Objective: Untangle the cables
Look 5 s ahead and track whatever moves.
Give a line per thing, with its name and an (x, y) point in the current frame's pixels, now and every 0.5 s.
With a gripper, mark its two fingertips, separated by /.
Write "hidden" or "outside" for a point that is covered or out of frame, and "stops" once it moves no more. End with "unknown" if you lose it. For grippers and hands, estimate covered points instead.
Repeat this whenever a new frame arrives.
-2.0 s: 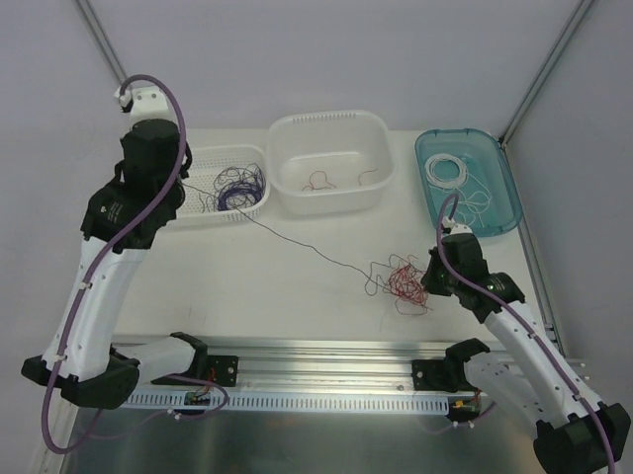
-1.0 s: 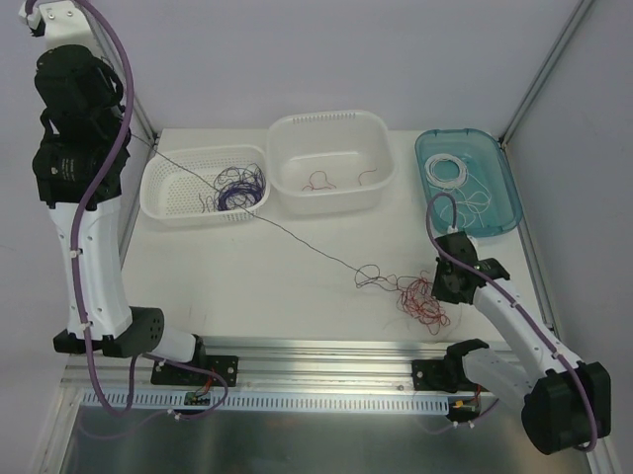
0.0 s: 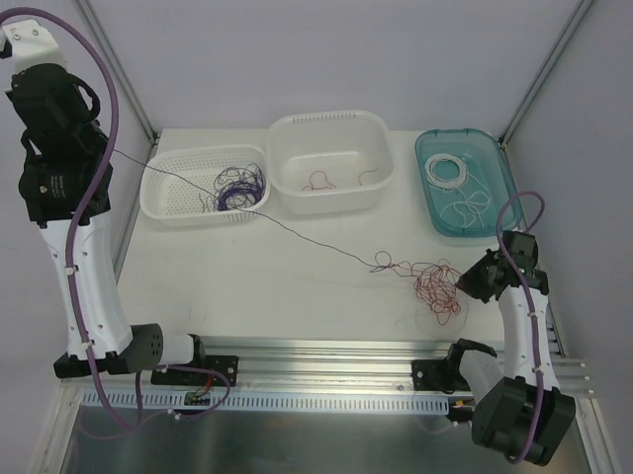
long purple cable: (276, 222) (247, 256) (249, 256) (251, 256) (252, 233) (243, 231) (276, 268) (289, 269) (289, 275) stops
short purple cable: (428, 280) (394, 280) (394, 280) (394, 280) (405, 278) (402, 286) (394, 294) stops
tangled red cable: (436, 288) (398, 282) (399, 283) (400, 283) (404, 278) (404, 280) (397, 283) (399, 283) stops
thin white cable: (438, 307) (416, 302) stops
robot's left gripper: (48, 105)/(49, 104) (141, 166)/(142, 166) (155, 181)/(156, 181) (160, 183)/(161, 182) (123, 167)/(124, 166) (58, 118)/(59, 117) (202, 231)/(208, 230) (261, 243)/(288, 256) (350, 289)/(359, 315) (363, 304)/(367, 317) (353, 309)/(354, 310)
robot's right gripper: (457, 284)/(457, 284) (399, 264)/(422, 265) (348, 271)/(369, 267) (350, 272)/(355, 272) (433, 253)/(433, 253) (445, 287)/(445, 287) (421, 278)/(422, 279) (399, 266)/(423, 269) (397, 265)/(427, 271) (394, 269)/(423, 278) (380, 275)/(407, 282)

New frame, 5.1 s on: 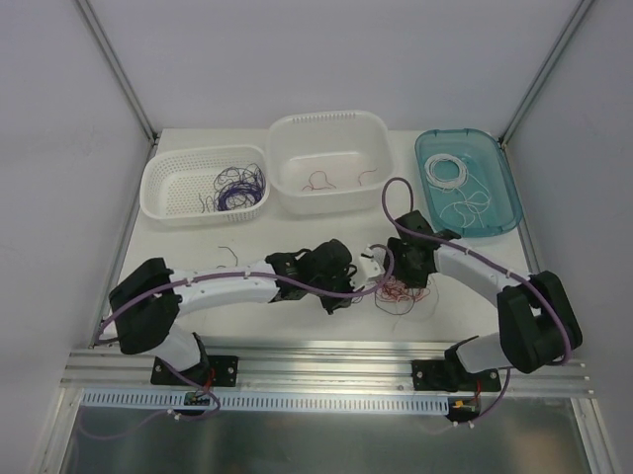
long purple cable: (289, 276) (253, 265) (220, 237) (207, 225) (209, 223) (210, 223) (210, 223) (210, 223) (209, 224) (205, 206) (200, 177)
short purple cable: (396, 296) (403, 287) (411, 287) (411, 292) stops
tangled red cable: (401, 286) (413, 284) (420, 286) stops
thin white cable: (413, 298) (421, 298) (428, 298) stops
robot's left gripper: (349, 303)/(350, 303) (263, 215)/(264, 216) (211, 133)/(213, 134) (198, 127)/(199, 126) (182, 168)/(216, 158) (197, 245)/(221, 229) (218, 252)/(239, 242) (222, 248)/(235, 240) (228, 242)/(228, 242) (214, 216)/(215, 216) (203, 123)/(204, 122)
robot's right gripper: (384, 279)/(405, 285) (416, 284)/(416, 284) (425, 284)/(426, 285) (409, 278)/(429, 284) (407, 271)/(434, 277) (403, 266)/(434, 272) (403, 268)/(434, 274) (404, 269)/(434, 275) (407, 271)/(438, 278) stops

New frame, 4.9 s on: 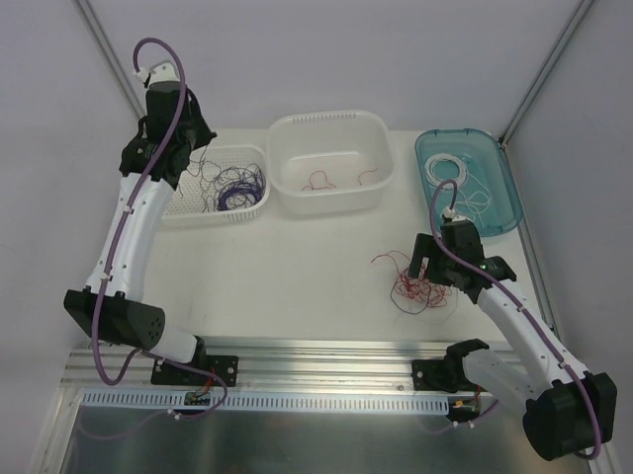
short purple cable: (410, 293) (410, 293) (410, 293) (402, 290) (356, 258) (349, 254) (356, 256) (357, 260) (353, 258) (341, 237) (291, 204)
tangled red cable: (420, 286) (420, 286) (420, 286) (411, 282) (370, 254) (362, 252) (370, 264) (371, 269) (369, 269) (385, 271) (400, 274)
thin white cable: (428, 298) (428, 298) (428, 298) (421, 295) (380, 272) (369, 269) (372, 280) (374, 280) (373, 279) (390, 279) (406, 281)
robot's left gripper: (203, 129)/(204, 128) (208, 150)/(219, 146) (206, 172)/(239, 162) (259, 228)/(291, 228) (291, 252)/(320, 252) (307, 263)/(330, 260) (314, 263)/(334, 263) (321, 259)/(340, 260) (333, 255)/(342, 256) (321, 248)/(322, 248) (235, 193)/(236, 193)
robot's right gripper: (410, 270)/(442, 276) (414, 273)/(446, 279) (413, 278)/(445, 284) (402, 280)/(404, 280) (374, 242)/(374, 242) (368, 240)/(368, 240) (379, 269)/(379, 269) (379, 279)/(379, 279) (376, 277)/(376, 277) (386, 279)/(386, 279) (420, 286)/(420, 286)

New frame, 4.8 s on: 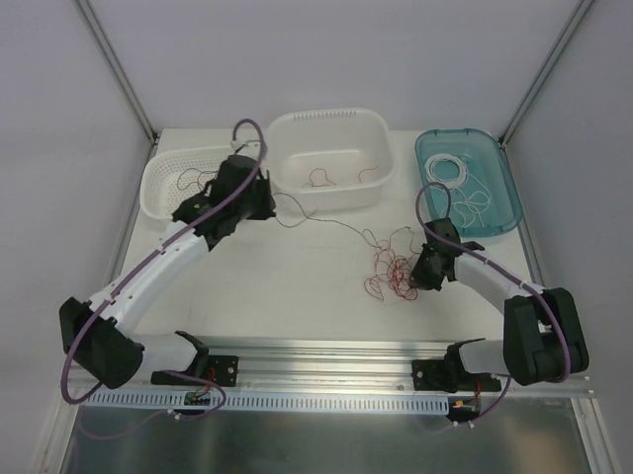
short purple cable: (333, 222) (205, 168) (209, 153) (208, 190) hidden (208, 194) stops
tangled red cable: (396, 273) (409, 276) (410, 275) (406, 273) (368, 259) (347, 249) (343, 246) (343, 246) (336, 239) (314, 240) (302, 258)
thin white cable: (401, 279) (417, 283) (418, 282) (420, 283) (382, 267) (355, 259) (349, 258) (349, 258) (382, 233) (447, 203) (468, 175)
robot's left gripper: (274, 204)/(275, 204) (183, 155)/(184, 154) (185, 138)/(186, 138) (187, 181)/(218, 172) (244, 200)/(276, 200) (295, 238)/(323, 246) (312, 249)/(339, 254) (314, 251)/(338, 255) (316, 253)/(318, 253) (283, 258)/(284, 258) (269, 273)/(269, 273)
robot's right gripper: (412, 284)/(412, 284) (425, 289)/(425, 289) (422, 285)/(422, 285) (415, 276)/(415, 276) (376, 237)/(382, 238) (374, 250)/(390, 250) (367, 259)/(381, 265) (360, 263)/(367, 268) (381, 260)/(381, 260) (478, 179)/(478, 179) (516, 150)/(516, 150)

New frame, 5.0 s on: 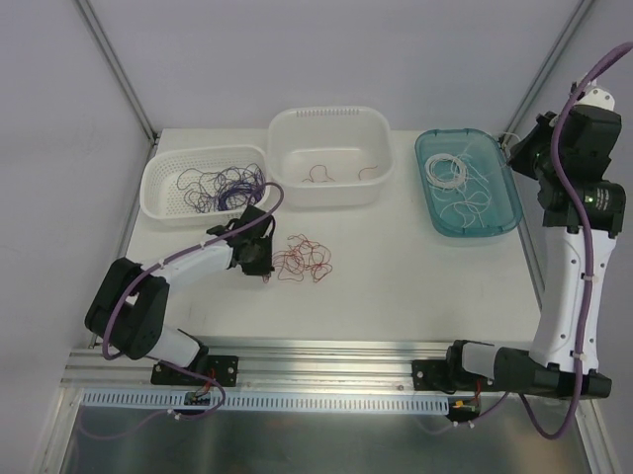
tangled red cable: (302, 260) (309, 264) (316, 267) (323, 270) (324, 271) (324, 262) (322, 251) (318, 250) (327, 247) (328, 254) (325, 258)
thin white cable: (469, 173) (480, 173) (471, 185) (467, 190) stops
robot's left gripper: (270, 273)/(270, 273) (279, 277)/(280, 277) (286, 278)/(287, 278) (297, 277)/(297, 278) (298, 277)/(298, 277) (283, 271)/(284, 271) (276, 245)/(276, 244) (244, 272)/(249, 271) (233, 262)/(266, 259) (268, 233)/(293, 249) (325, 231)/(347, 252)
robot's right gripper: (517, 148)/(517, 148) (515, 129)/(515, 129) (473, 167)/(498, 179) (351, 239)/(371, 236) (318, 273)/(331, 267) (363, 254)/(363, 254) (431, 183)/(431, 183) (454, 142)/(454, 142) (433, 147)/(433, 147) (392, 184)/(392, 184) (382, 185)/(382, 185)

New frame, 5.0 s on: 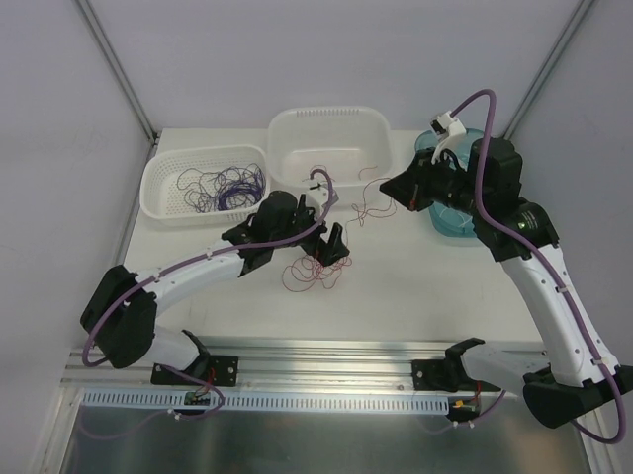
tangled red cable: (324, 259) (326, 256) (328, 248) (325, 243) (322, 242) (328, 238) (363, 224) (371, 229) (362, 248) (356, 261) (354, 260)
robot's left gripper: (328, 230)/(349, 251) (354, 226)/(355, 227) (340, 198)/(341, 198) (311, 183)/(311, 183) (307, 183)/(308, 183) (306, 173)/(307, 173) (267, 131)/(268, 131) (250, 107)/(251, 107) (258, 130)/(259, 130) (273, 164)/(274, 164) (262, 163)/(263, 163)
robot's right gripper: (382, 186)/(382, 186) (380, 189)/(380, 189) (379, 219)/(396, 218) (352, 245)/(375, 245) (332, 247)/(350, 251) (327, 252)/(327, 252) (402, 246)/(402, 246) (420, 254)/(420, 255) (418, 262)/(439, 270) (395, 256)/(418, 259) (369, 272)/(386, 272)

